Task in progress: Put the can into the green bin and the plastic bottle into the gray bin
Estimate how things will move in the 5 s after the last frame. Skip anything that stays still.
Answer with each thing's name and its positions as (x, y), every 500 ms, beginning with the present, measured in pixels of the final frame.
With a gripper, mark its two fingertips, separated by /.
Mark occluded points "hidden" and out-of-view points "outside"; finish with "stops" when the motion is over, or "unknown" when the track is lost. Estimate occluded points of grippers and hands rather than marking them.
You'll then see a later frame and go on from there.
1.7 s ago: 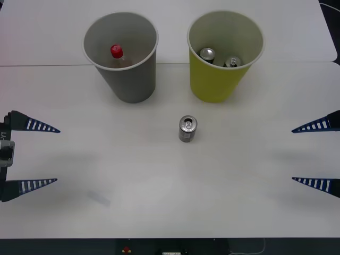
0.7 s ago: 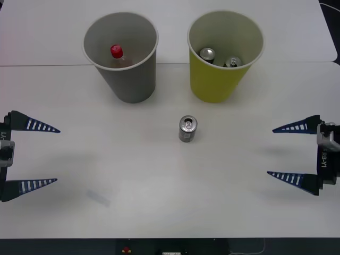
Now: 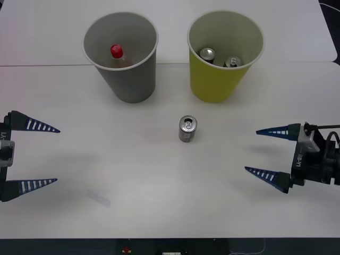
black and silver drink can: (188, 129) (188, 129) (188, 129) (188, 129) (188, 129) (188, 129) (188, 130) (189, 130) (199, 132) (211, 132) (237, 114)
robot's right gripper: (247, 167)/(258, 134) (223, 165)/(239, 136) (207, 160)/(226, 135) (193, 152)/(212, 129) (181, 144)/(201, 123) (170, 138)/(191, 118) (178, 130)/(183, 124) (181, 128)/(183, 126) (187, 131)/(188, 130) (199, 130)/(201, 128) (225, 114)/(227, 113)

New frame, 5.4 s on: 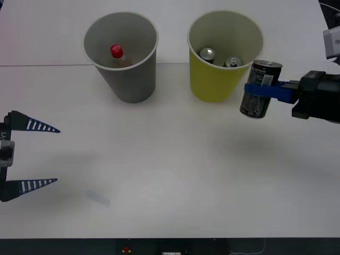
black and silver drink can: (261, 89) (273, 52) (278, 28) (268, 17) (247, 18) (241, 21) hidden hidden hidden hidden hidden
robot's right gripper: (247, 83)/(248, 83) (261, 45)/(262, 45) (274, 17)/(275, 18) (257, 14)/(259, 14) (235, 15)/(237, 14) (225, 20)/(241, 13) (221, 25)/(247, 11) (229, 37)/(252, 19) (235, 69)/(255, 42) (247, 109)/(261, 71) (266, 139)/(273, 96)

